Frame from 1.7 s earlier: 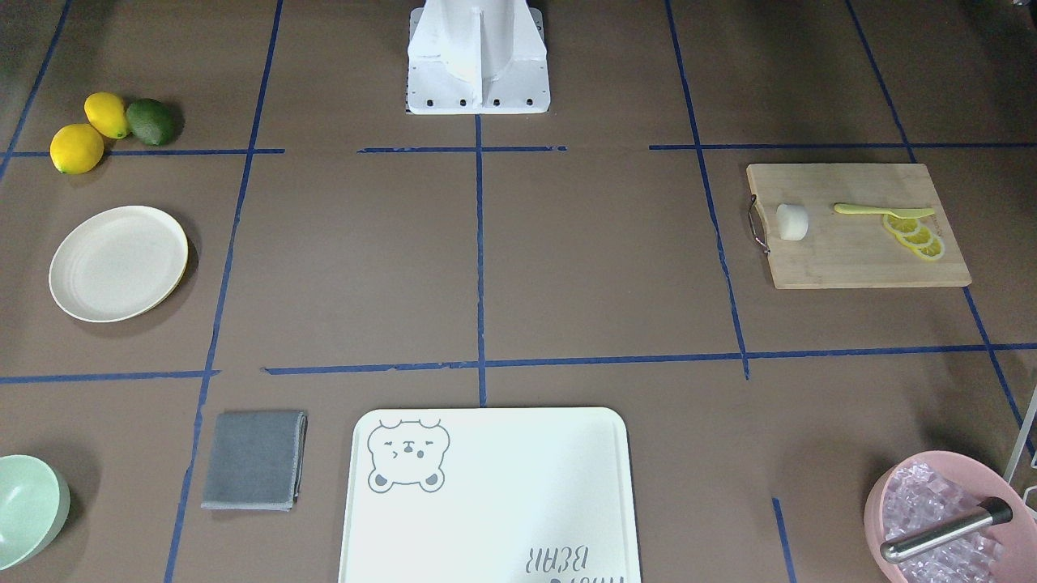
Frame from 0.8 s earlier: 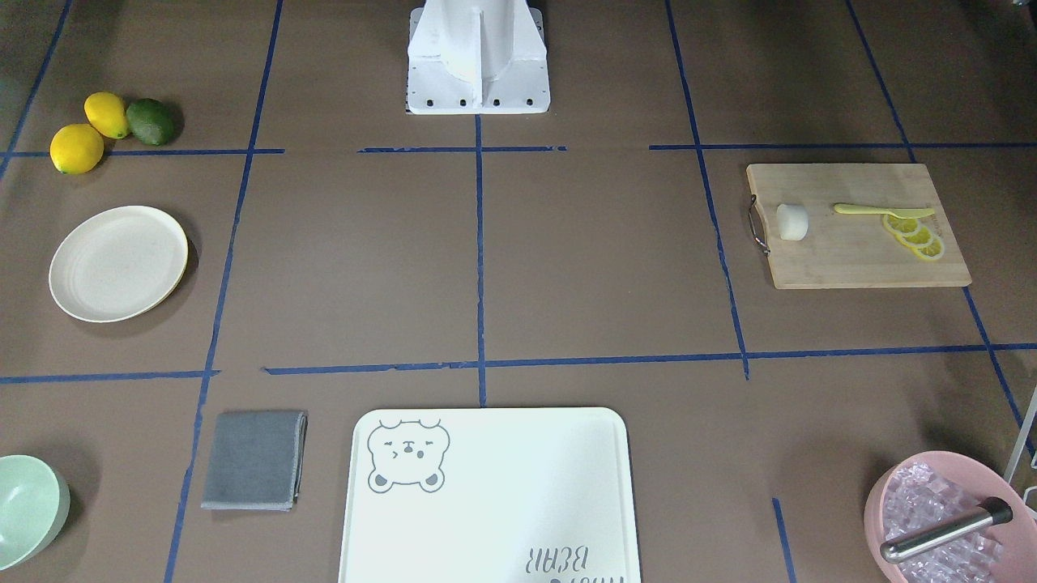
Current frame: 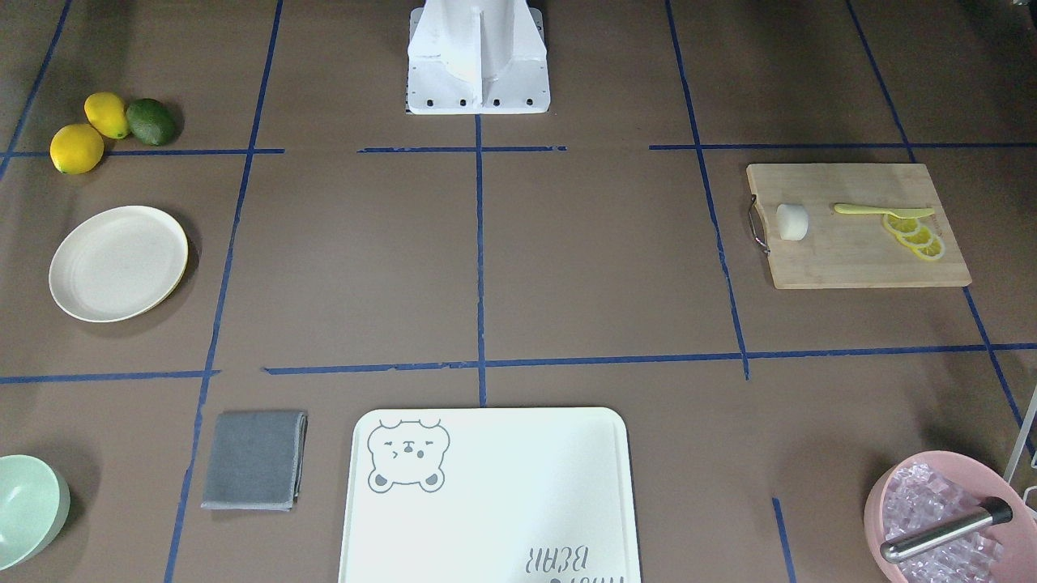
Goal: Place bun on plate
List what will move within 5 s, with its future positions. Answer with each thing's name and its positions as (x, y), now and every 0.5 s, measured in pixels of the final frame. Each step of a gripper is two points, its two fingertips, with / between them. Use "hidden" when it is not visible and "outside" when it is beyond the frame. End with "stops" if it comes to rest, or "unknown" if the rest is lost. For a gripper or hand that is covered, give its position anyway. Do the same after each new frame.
round cream plate: (118, 262) (118, 262) (118, 262) (118, 262) (118, 262) (131, 261) (146, 260) (201, 261) (360, 267) (437, 268) (461, 266)
robot's right gripper: outside (8, 254)/outside (65, 261)/(7, 262) (79, 261)/(23, 261) (77, 261)/(44, 262) (68, 259)/(64, 259) (59, 242)/(56, 242) (133, 257)/(131, 258) (307, 258)/(304, 259) (400, 256)/(398, 256) (410, 254)/(408, 254)

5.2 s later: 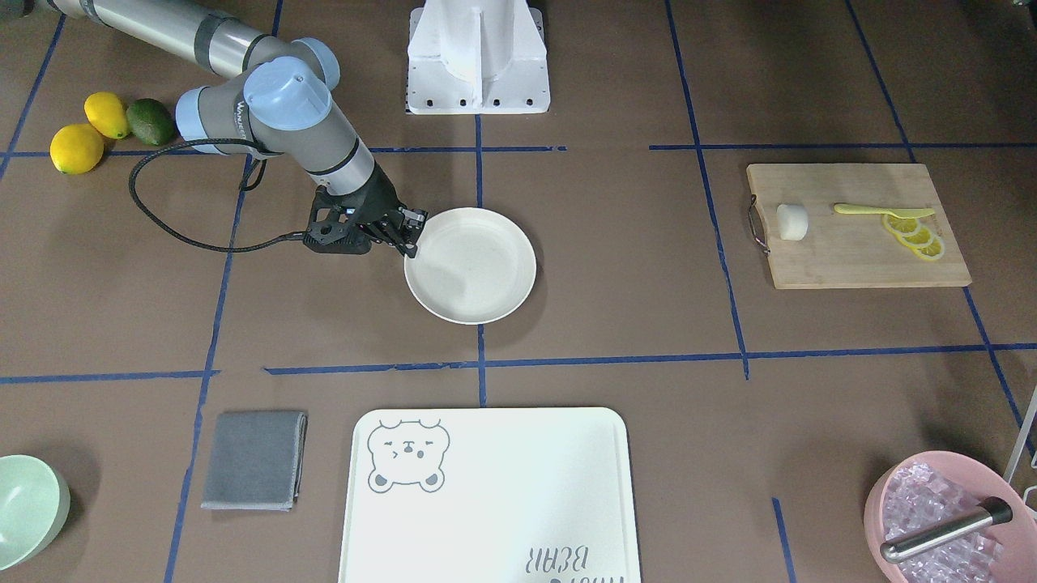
robot's left gripper: outside outside outside outside (980, 192)/(921, 189) (894, 189)/(840, 189) (843, 207)/(791, 209) (823, 220)/(773, 221) (812, 218)/(764, 219) (812, 219)/(768, 220) (804, 221)/(776, 222)
robot's right gripper: (413, 252)/(410, 252) (419, 248)/(415, 248) (438, 243)/(402, 243) (410, 243)/(356, 240) (324, 240)/(258, 238) (212, 244)/(139, 248) (110, 241)/(34, 248) (49, 233)/outside stops

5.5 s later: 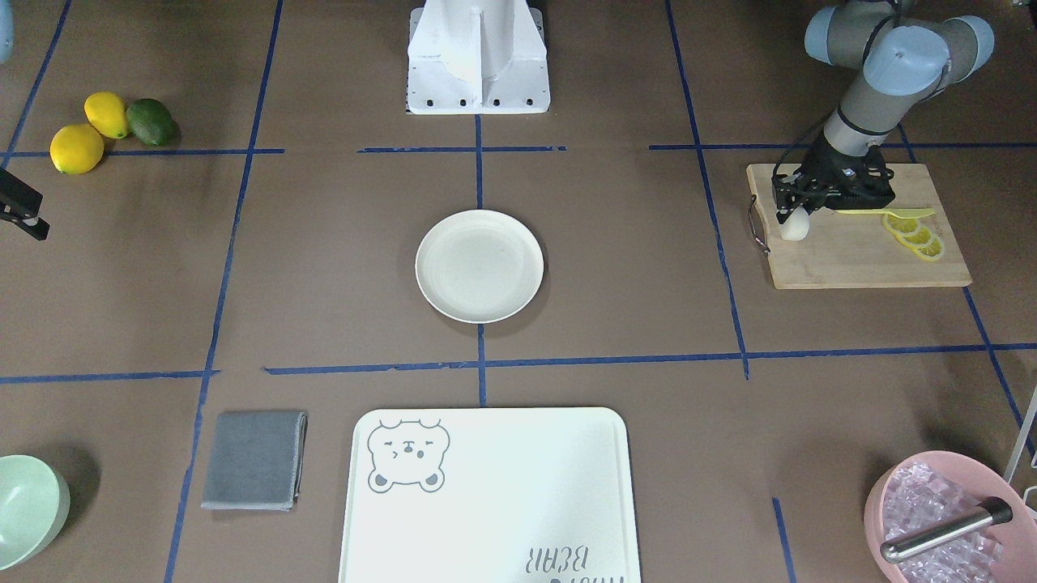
small white bun: (794, 223) (793, 221) (704, 218) (612, 219) (555, 235) (498, 251) (480, 260) stops
robot's left gripper: (798, 221)/(780, 222) (794, 219)/(781, 219) (747, 219)/(732, 220) (595, 213)/(580, 215) (511, 237)/(496, 238) (490, 248)/(476, 249) (486, 257)/(470, 259) (497, 257)/(463, 260) (518, 261)/(465, 264) (643, 251)/(580, 250) (846, 263)/(775, 255)
robot's right gripper: (43, 230)/outside (42, 226)/outside (37, 224)/outside outside outside outside outside outside outside outside outside

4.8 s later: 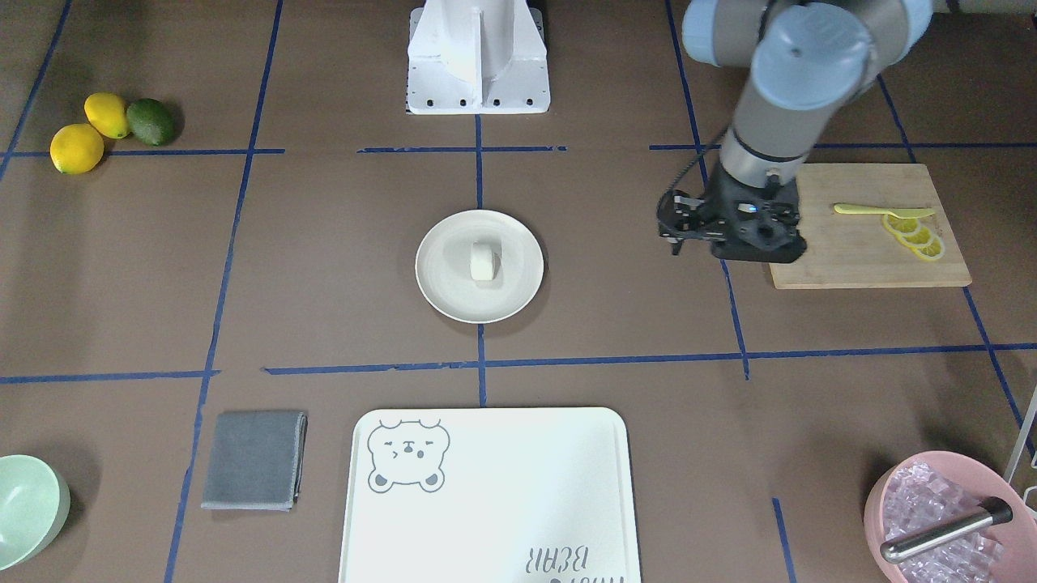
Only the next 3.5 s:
robot's left gripper: (743, 256)/(676, 252) (966, 263)/(893, 253) outside outside outside outside stops

